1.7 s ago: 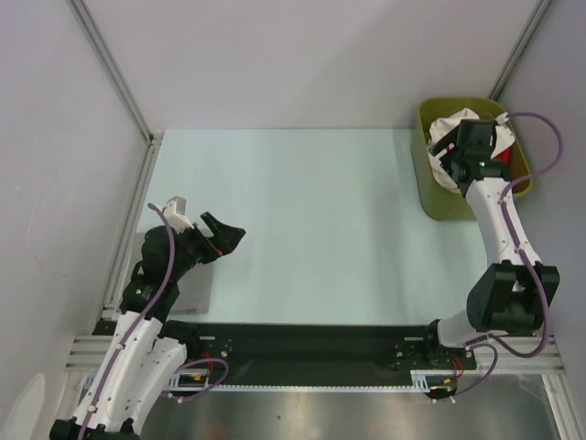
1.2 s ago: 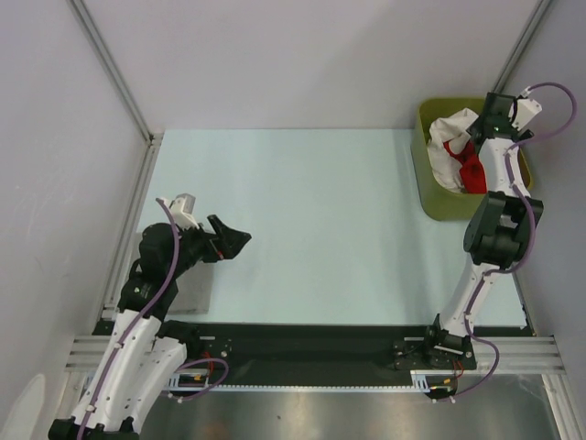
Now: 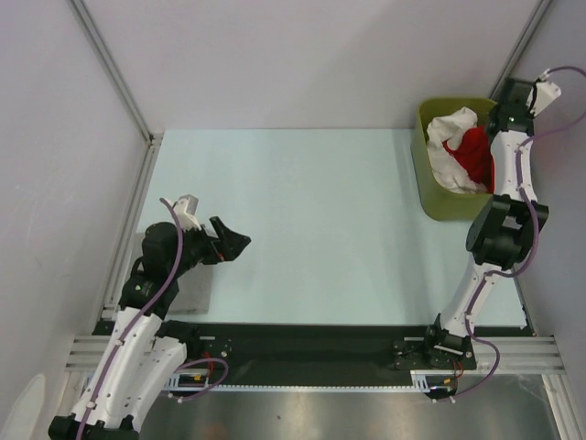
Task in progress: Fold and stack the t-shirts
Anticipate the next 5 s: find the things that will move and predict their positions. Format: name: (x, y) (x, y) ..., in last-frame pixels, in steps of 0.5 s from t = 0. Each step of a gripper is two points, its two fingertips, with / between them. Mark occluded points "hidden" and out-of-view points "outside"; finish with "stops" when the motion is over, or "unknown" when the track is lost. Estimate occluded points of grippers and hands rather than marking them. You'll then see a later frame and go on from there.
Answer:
red t-shirt: (480, 159) (498, 79) (508, 103) (409, 153) (336, 205) (335, 220) (335, 220) (335, 220) (335, 218) (339, 185) (381, 185)
robot's left gripper: (225, 240)/(248, 238) (218, 241)/(242, 236) (214, 239)/(238, 233) (198, 234)/(224, 226) (206, 238)/(226, 230) (245, 203)/(261, 198) (273, 175)/(289, 173) (281, 179)/(283, 179) (281, 168)/(281, 168) (269, 113)/(269, 113) (206, 47)/(206, 47)
robot's right gripper: (507, 125)/(507, 125) outside outside outside (294, 199)/(308, 203) (347, 206)/(370, 210) (366, 219)/(389, 224) (373, 235)/(395, 239) (378, 229)/(395, 232) (389, 181)/(389, 181) (432, 126)/(432, 126)

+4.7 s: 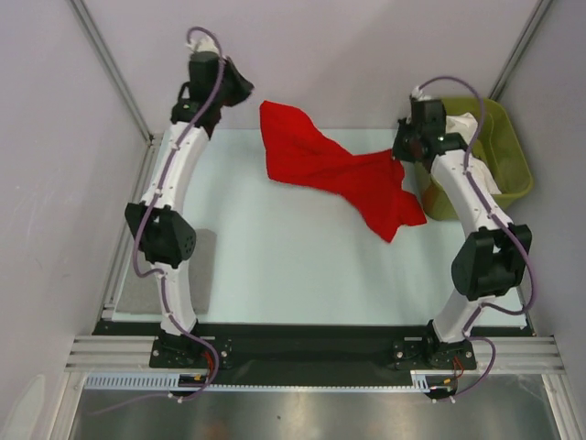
red t-shirt: (342, 169) (400, 193) (375, 239) (361, 256) (361, 256) (361, 256) (355, 223) (335, 200) (344, 224) (332, 223) (321, 228)
robot's left gripper: (251, 85)/(251, 85) (208, 53)/(208, 53) (265, 211)/(277, 208) (278, 250)/(293, 251) (292, 292)/(305, 297) (291, 295)/(291, 295) (297, 216)/(297, 216) (306, 139)/(306, 139) (291, 137)/(291, 137) (274, 150)/(274, 150) (244, 157)/(244, 157)
robot's right gripper: (396, 152)/(396, 152) (421, 158)/(421, 158) (314, 274)/(319, 272) (358, 238)/(374, 246) (363, 265)/(384, 270) (372, 265)/(375, 266) (389, 217)/(389, 217) (427, 163)/(427, 163) (529, 146)/(529, 146) (434, 75)/(434, 75) (340, 113)/(340, 113)

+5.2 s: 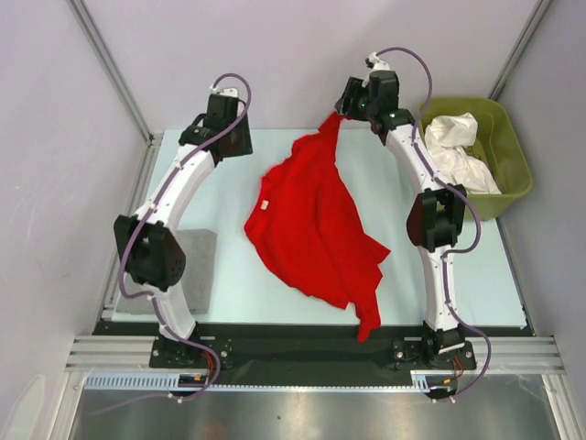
red t-shirt: (318, 230) (318, 233) (318, 233) (318, 233) (329, 237) (334, 219) (324, 219) (314, 214) stops
robot's left gripper: (234, 149)/(247, 148) (229, 217)/(246, 214) (245, 247)/(262, 242) (259, 243)/(260, 242) (239, 214)/(239, 214) (203, 205)/(203, 205) (200, 176)/(200, 176) (231, 178)/(231, 178) (223, 164)/(239, 162) (211, 225)/(223, 223) (244, 246)/(253, 245)
robot's right gripper: (338, 106)/(353, 109) (364, 208)/(391, 214) (366, 262)/(388, 269) (368, 270)/(373, 272) (400, 229)/(400, 229) (454, 181)/(454, 181) (435, 162)/(435, 162) (403, 172)/(403, 172) (387, 158)/(413, 164) (350, 191)/(380, 191) (368, 232)/(389, 235)

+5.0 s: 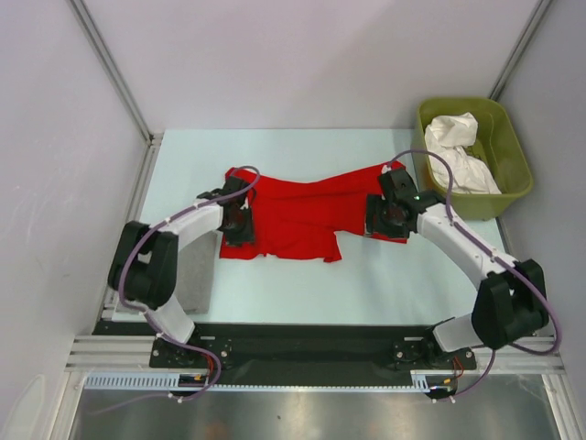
robot's left gripper: (243, 246)/(252, 244) (274, 251)/(283, 250) (247, 251)/(255, 248) (241, 269)/(250, 266) (245, 269)/(247, 268) (237, 250)/(237, 250) (237, 240)/(237, 240) (236, 238)/(236, 238) (235, 238)/(235, 238) (233, 235)/(233, 235) (226, 221)/(226, 221)
robot's right gripper: (367, 233)/(388, 235) (380, 225)/(405, 231) (375, 227)/(400, 234) (376, 227)/(400, 234) (377, 232)/(402, 239) (391, 241)/(405, 252) (408, 234)/(417, 245) (402, 235)/(410, 245) (402, 235)/(410, 245) (402, 234)/(404, 237) (399, 232)/(399, 232)

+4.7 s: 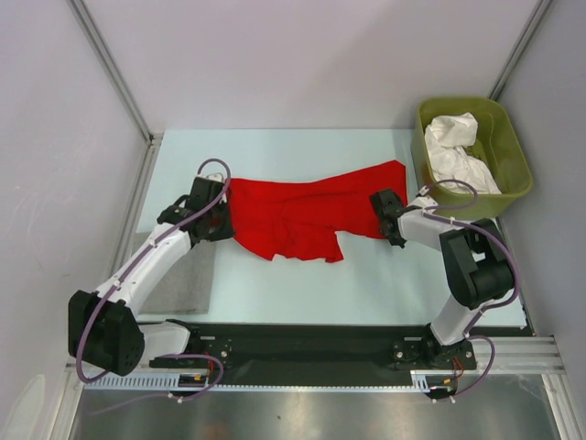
red t-shirt: (314, 213) (311, 209) (306, 166) (321, 98) (315, 66) (285, 85) (301, 127) (290, 185) (291, 225) (305, 238) (313, 238)
robot's left gripper: (231, 233)/(231, 233) (217, 196)/(217, 196) (199, 67)/(199, 67) outside outside outside outside outside outside (195, 117)/(195, 117) (222, 126)/(222, 126)
robot's right gripper: (401, 236)/(401, 236) (404, 212)/(404, 212) (437, 113)/(437, 113) outside outside outside outside outside (542, 45)/(542, 45) (405, 137)/(405, 137) (391, 137)/(391, 137)

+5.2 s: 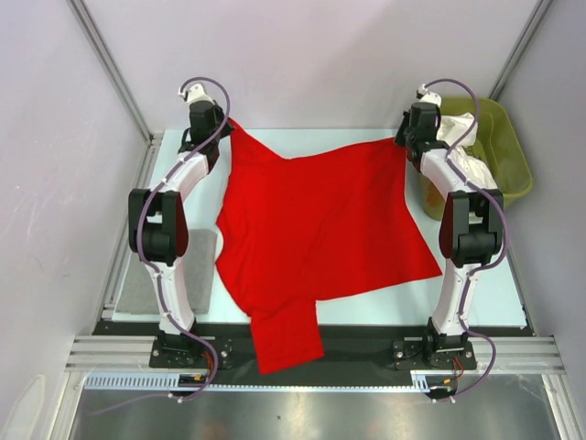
red t-shirt: (315, 235) (316, 231) (317, 229) (319, 234) (321, 240) (323, 246) stops
robot's left gripper: (226, 119)/(226, 119) (223, 112)/(223, 112) (228, 124)/(228, 124) (230, 145)/(230, 145) (232, 176)/(232, 176) (232, 197)/(232, 197) (232, 212)/(232, 212) (231, 215)/(231, 215) stops
robot's right gripper: (403, 135)/(403, 135) (392, 138)/(392, 138) (394, 132)/(394, 132) (391, 148)/(391, 148) (401, 150)/(401, 150) (407, 158)/(407, 158) (410, 161)/(410, 161) (411, 166)/(411, 166) (410, 173)/(410, 173) (409, 180)/(417, 180) (343, 198)/(357, 199)

